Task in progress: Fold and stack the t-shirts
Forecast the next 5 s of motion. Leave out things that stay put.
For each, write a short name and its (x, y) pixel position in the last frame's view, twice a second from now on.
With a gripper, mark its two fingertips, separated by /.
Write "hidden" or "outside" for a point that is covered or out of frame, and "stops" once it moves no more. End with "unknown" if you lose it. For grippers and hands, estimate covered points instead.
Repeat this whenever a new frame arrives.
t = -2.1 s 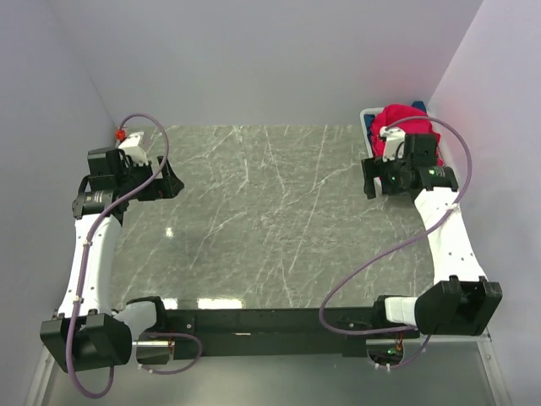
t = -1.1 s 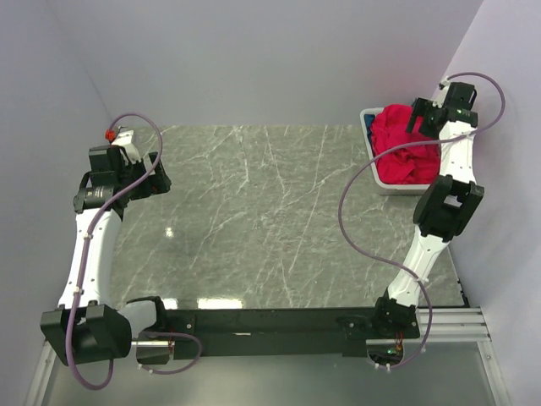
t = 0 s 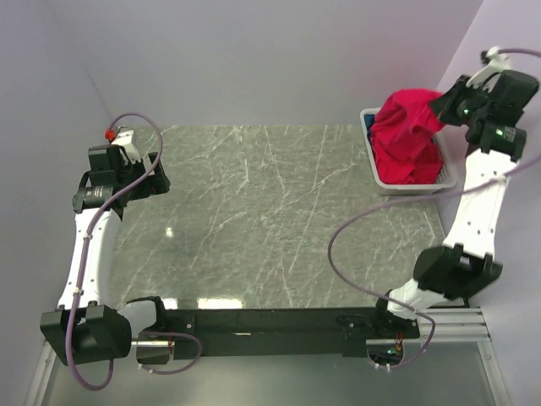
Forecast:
red t-shirt: (407, 131) (377, 123) (338, 137) (274, 230) (272, 248) (272, 248) (272, 248) (272, 246) (268, 237) (255, 236) (250, 235)
robot's left gripper: (139, 188)/(168, 182) (137, 182)/(166, 175) (133, 176)/(163, 169) (147, 179)/(176, 179) (226, 212)/(239, 231) (273, 263)/(273, 286) (286, 288)/(281, 310) (273, 268)/(273, 268) (178, 219)/(178, 219) (141, 232)/(141, 232) (200, 172)/(216, 188)
robot's right gripper: (432, 103)/(432, 103) (447, 34)/(447, 34) (389, 29)/(389, 29) (290, 149)/(309, 139) (318, 217)/(332, 216) (321, 244)/(334, 245) (321, 250)/(333, 252) (321, 251)/(332, 254) (322, 251)/(333, 253) (322, 252)/(333, 253) (321, 257)/(332, 258)

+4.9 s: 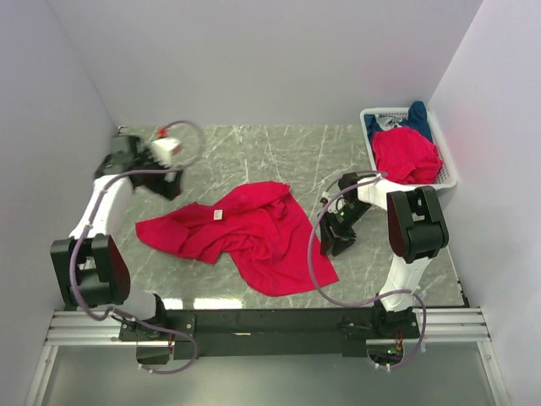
red t-shirt: (250, 235) (250, 235) (250, 234) (247, 232) (238, 238) (229, 244) stops
robot's left gripper: (160, 179)/(181, 192) (234, 187)/(248, 201) (240, 194)/(248, 201) (197, 182)/(197, 182) (148, 197)/(148, 197) (161, 185)/(174, 194) (219, 201)/(225, 216) (213, 225)/(213, 225) (191, 250)/(193, 256) (196, 226)/(200, 244) (205, 230)/(210, 241)
robot's right gripper: (321, 254)/(332, 255) (323, 265)/(329, 265) (329, 261)/(329, 261) (342, 248)/(342, 248) (342, 242)/(342, 242) (336, 232)/(336, 232) stops

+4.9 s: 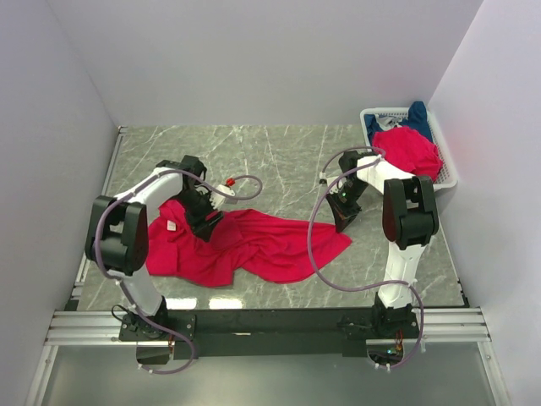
red t-shirt: (230, 245) (230, 245) (230, 245) (230, 245) (229, 245) (236, 230) (243, 211) (252, 182) (242, 116) (237, 87) (245, 142)
robot's left gripper: (204, 228)/(209, 241) (204, 233)/(209, 242) (208, 236)/(208, 236) (207, 235)/(207, 235) (204, 224)/(204, 224) (163, 180)/(163, 180) (105, 151)/(105, 151) (124, 107)/(124, 107) (88, 7)/(88, 7) (97, 60)/(97, 60) (135, 174)/(135, 174)
robot's right gripper: (339, 232)/(339, 232) (339, 233)/(339, 233) (339, 235)/(342, 235) (347, 240)/(355, 238) (349, 253)/(349, 253) (356, 202)/(356, 202) (388, 169)/(388, 169) (376, 96)/(376, 96) (388, 18)/(388, 18) (367, 51)/(367, 51) (350, 140)/(350, 140)

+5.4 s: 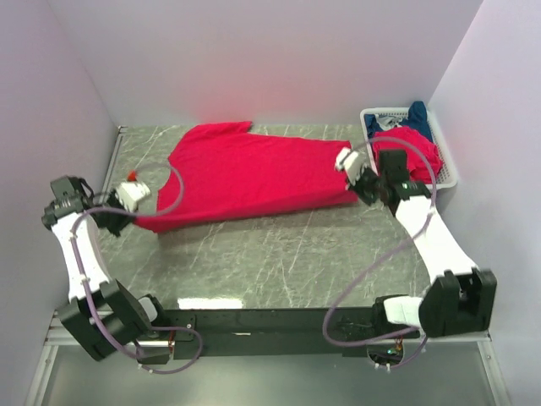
red t-shirt: (249, 176) (250, 193) (250, 193) (250, 193) (250, 193) (250, 193) (249, 196) (249, 200) (249, 210) (249, 217) (249, 217)
robot's left gripper: (137, 218)/(137, 218) (140, 256)/(145, 270) (171, 238)/(176, 248) (189, 230)/(195, 239) (196, 235)/(197, 236) (202, 243)/(202, 243) (205, 252)/(207, 259) (178, 219)/(181, 222) (173, 259)/(175, 262) (176, 186)/(184, 190) (182, 161)/(192, 162)
robot's right gripper: (356, 191)/(356, 191) (363, 240)/(368, 223) (349, 224)/(353, 221) (348, 232)/(351, 230) (351, 232)/(354, 230) (353, 233)/(355, 232) (353, 229)/(355, 228) (353, 230)/(354, 229) (367, 243)/(368, 242) (345, 193)/(347, 192) (336, 172)/(338, 171)

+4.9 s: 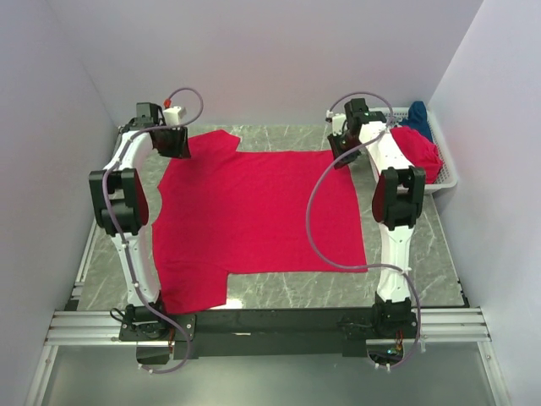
red t-shirt: (249, 217) (249, 217) (249, 217) (249, 217) (249, 217) (249, 217) (249, 217) (249, 217) (249, 215) (249, 221) (249, 230)
robot's left gripper: (181, 156)/(191, 157) (179, 157)/(193, 158) (178, 149)/(195, 150) (178, 150)/(196, 151) (178, 147)/(197, 148) (178, 143)/(194, 143) (184, 141)/(196, 140) (194, 139)/(194, 139) (184, 127)/(184, 127) (176, 140)/(176, 140) (173, 173)/(173, 173)
robot's right gripper: (336, 169)/(338, 168) (338, 167)/(344, 166) (337, 153)/(347, 152) (333, 154)/(345, 153) (331, 152)/(339, 152) (335, 152)/(335, 152) (335, 153)/(335, 153) (335, 152)/(335, 152) (339, 141)/(339, 141) (344, 149)/(344, 149) (346, 172)/(346, 172)

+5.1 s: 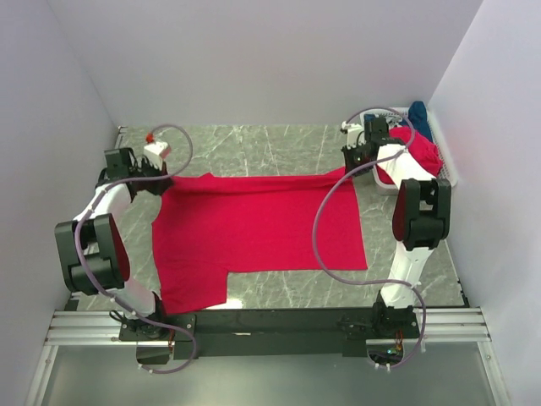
robot's left gripper: (174, 182)/(174, 182) (153, 183)/(162, 188) (174, 188)/(185, 194) (172, 190)/(185, 196) (173, 191)/(184, 196) (173, 189)/(184, 194) (174, 189)/(183, 193) (173, 190)/(183, 195) (173, 192)/(185, 197) (177, 202)/(177, 202) (164, 192)/(173, 195)
robot's right gripper: (347, 176)/(347, 176) (350, 176)/(361, 171) (334, 200)/(342, 192) (338, 200)/(344, 193) (341, 199)/(344, 196) (343, 199)/(345, 196) (346, 197)/(346, 197) (351, 205)/(351, 205) (351, 204)/(351, 204) (351, 203)/(351, 203) (324, 171)/(330, 164)

